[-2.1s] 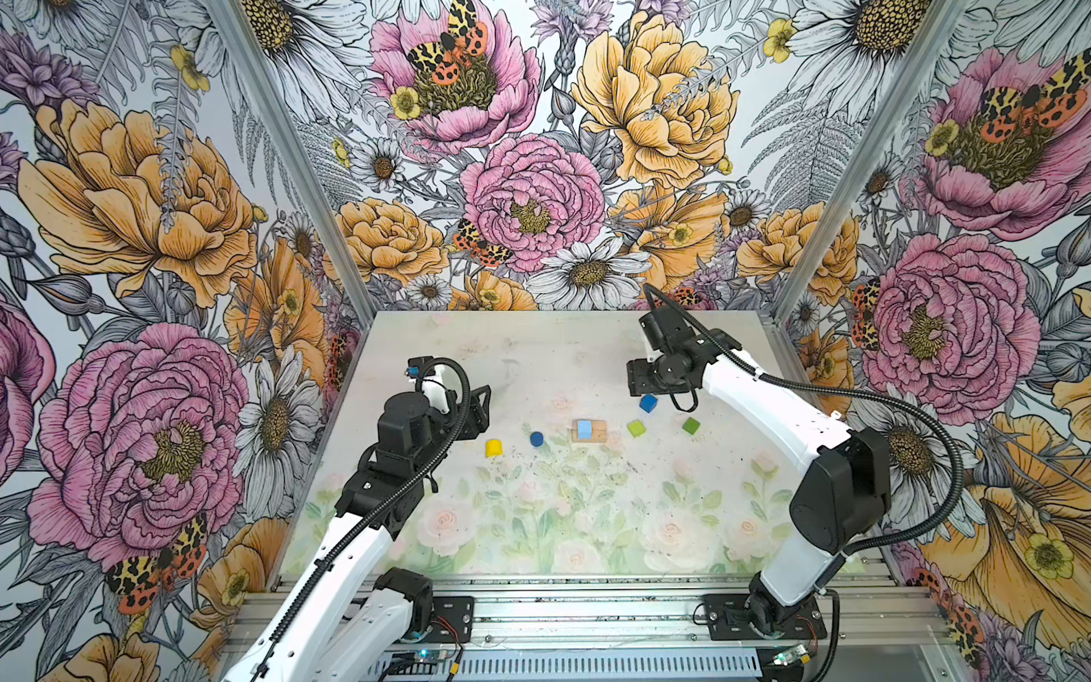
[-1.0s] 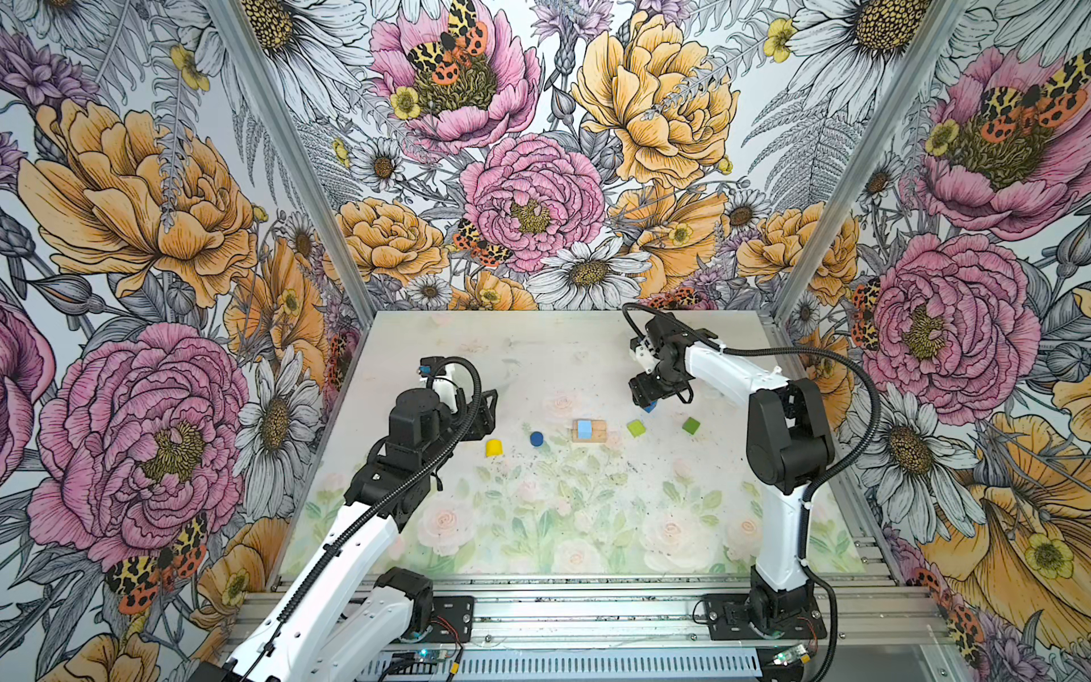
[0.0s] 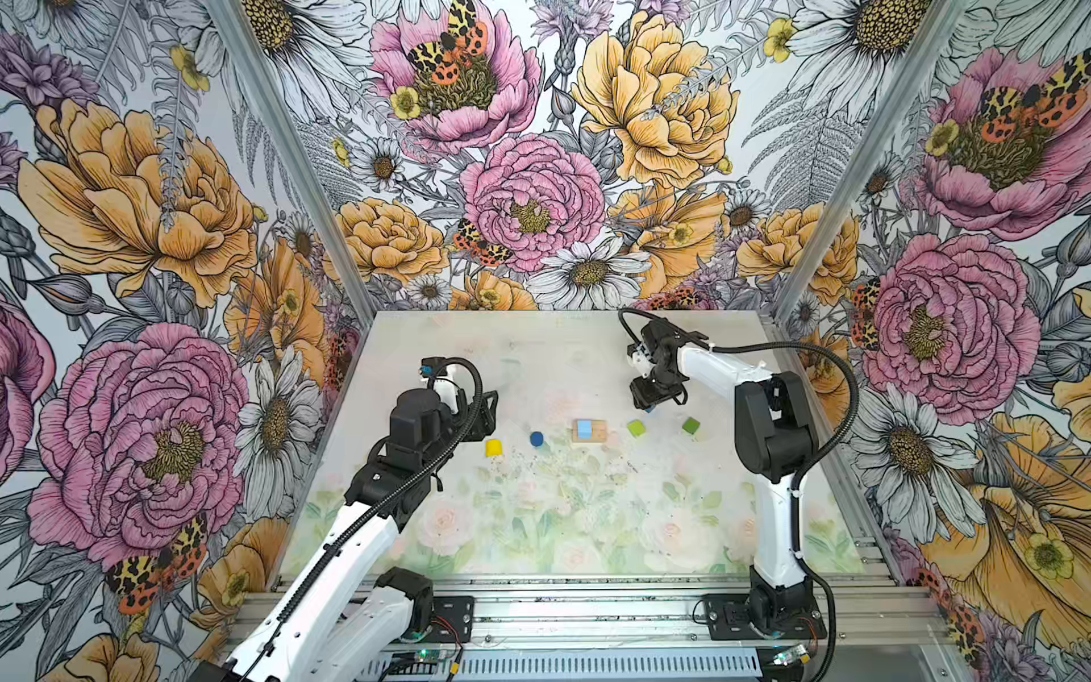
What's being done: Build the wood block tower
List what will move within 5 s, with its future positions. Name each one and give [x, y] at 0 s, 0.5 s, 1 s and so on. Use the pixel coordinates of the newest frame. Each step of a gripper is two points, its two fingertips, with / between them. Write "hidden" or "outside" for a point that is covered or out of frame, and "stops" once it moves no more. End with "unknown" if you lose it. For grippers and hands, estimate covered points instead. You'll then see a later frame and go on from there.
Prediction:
robot's right gripper: [638, 405]/[656, 398] [641, 407]/[653, 403] [644, 409]/[661, 407] [646, 410]/[662, 408] [645, 405]/[661, 403] [646, 405]/[661, 404] [646, 406]/[660, 404] [645, 407]/[659, 405] [646, 407]/[657, 406] [645, 408]/[656, 406] [623, 409]/[635, 407]

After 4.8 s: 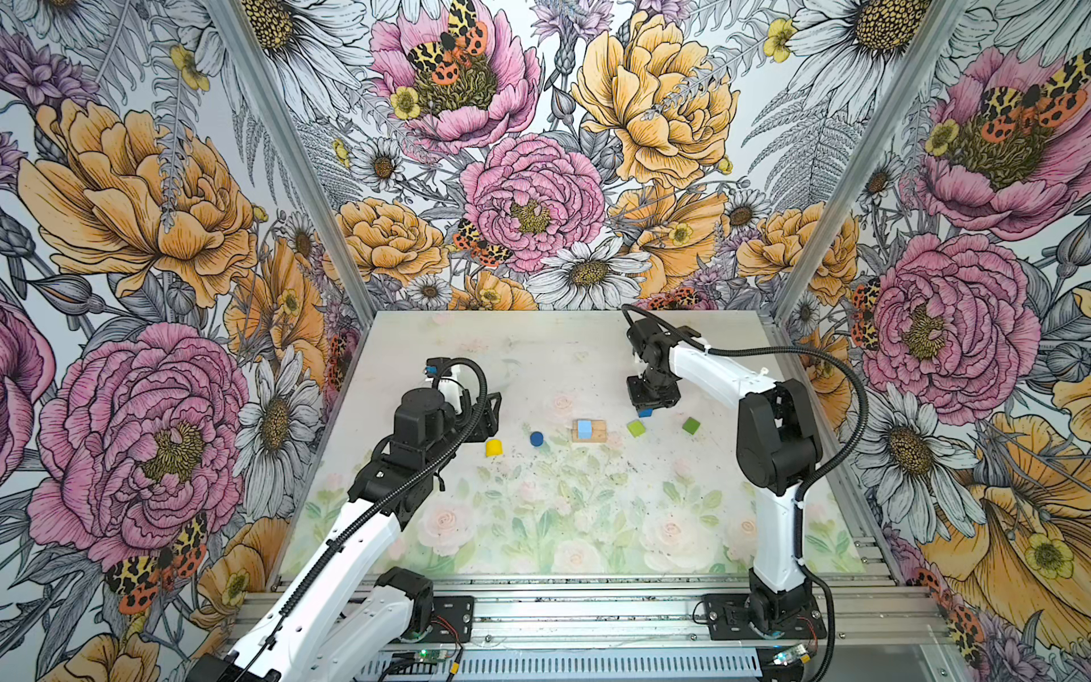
dark blue cube: [644, 411] [615, 419] [607, 428] stops
robot's left gripper: [468, 399]/[499, 397] [470, 398]/[502, 397] [470, 398]/[502, 397] [471, 398]/[503, 397] [471, 398]/[503, 398] [471, 398]/[503, 397] [471, 398]/[503, 397] [471, 398]/[503, 397] [471, 398]/[503, 397] [484, 403]/[508, 403] [531, 408]/[531, 408]
robot's right gripper: [639, 409]/[651, 407] [611, 417]/[623, 415] [602, 426]/[615, 424] [597, 428]/[609, 426] [595, 426]/[607, 425] [593, 426]/[605, 425] [593, 426]/[605, 425] [592, 426]/[606, 425] [590, 425]/[606, 423] [607, 404]/[615, 404] [623, 420]/[624, 420]

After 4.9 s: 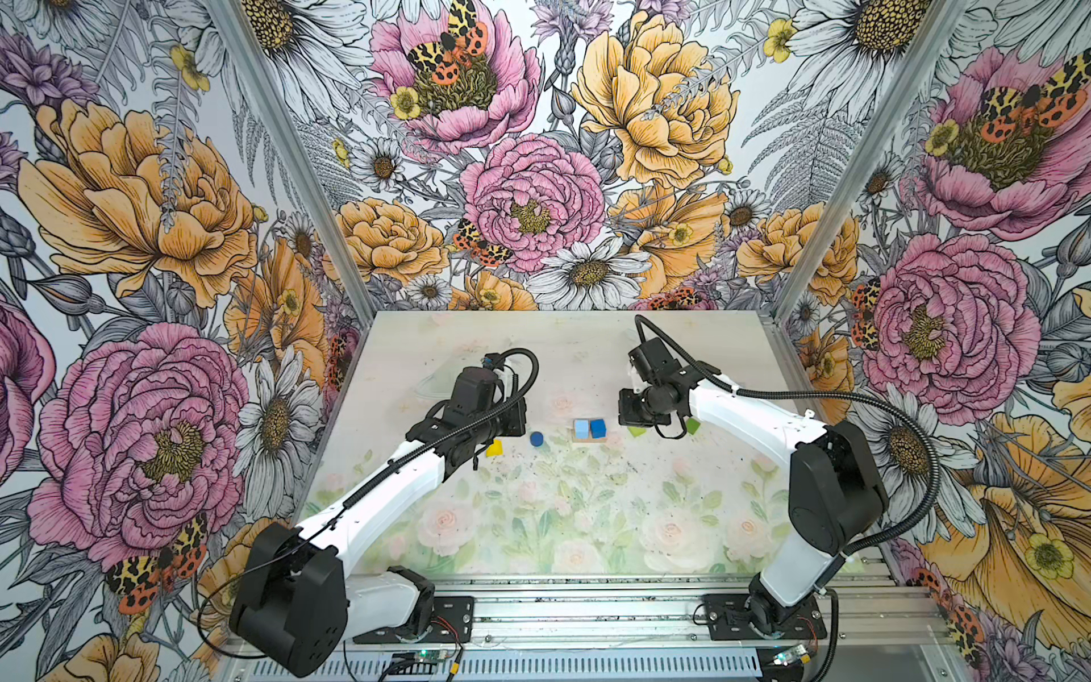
robot's left gripper: [524, 408]/[525, 408] [554, 420]/[555, 420] [566, 428]/[566, 428] [569, 429]/[569, 429] stops

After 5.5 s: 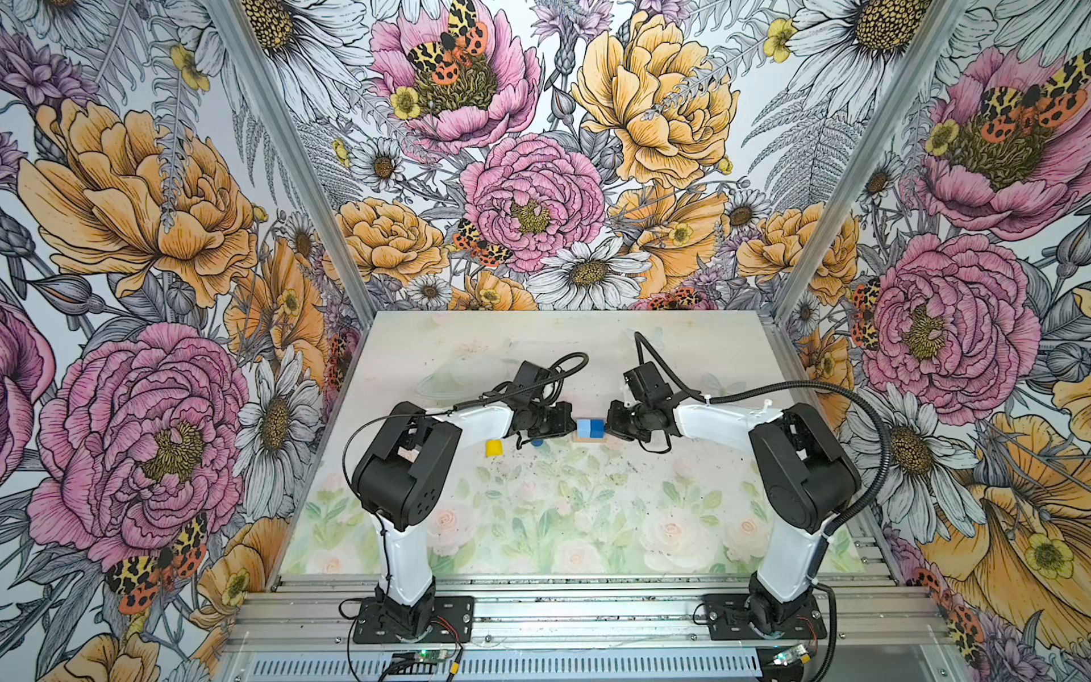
robot's left gripper: [576, 428]/[577, 428] [576, 429]/[576, 429] [574, 418]/[574, 418] [556, 405]/[556, 405] [532, 402]/[532, 402] [520, 401]/[528, 402] stops
robot's right gripper: [605, 429]/[605, 429] [605, 429]/[605, 429] [606, 426]/[607, 426] [631, 420]/[631, 420] [646, 407]/[667, 409] [632, 425]/[657, 421] [625, 429]/[652, 422] [626, 433]/[652, 425] [630, 432]/[649, 426] stops

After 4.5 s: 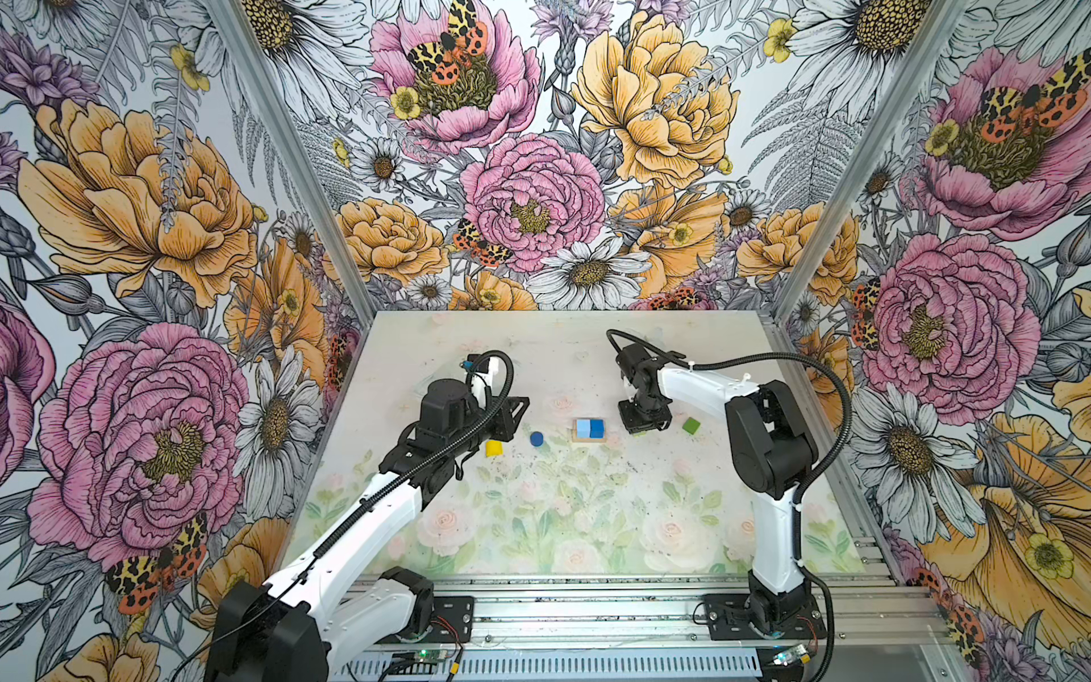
light green block: [636, 428] [638, 428] [638, 428] [638, 428] [639, 427] [635, 423] [617, 417] [598, 420] [587, 425] stops
robot's right gripper: [633, 431]/[644, 428] [629, 430]/[645, 429] [631, 429]/[643, 429] [629, 429]/[645, 428] [631, 429]/[643, 429] [632, 425]/[645, 425] [613, 416]/[626, 416] [585, 418]/[598, 417] stops

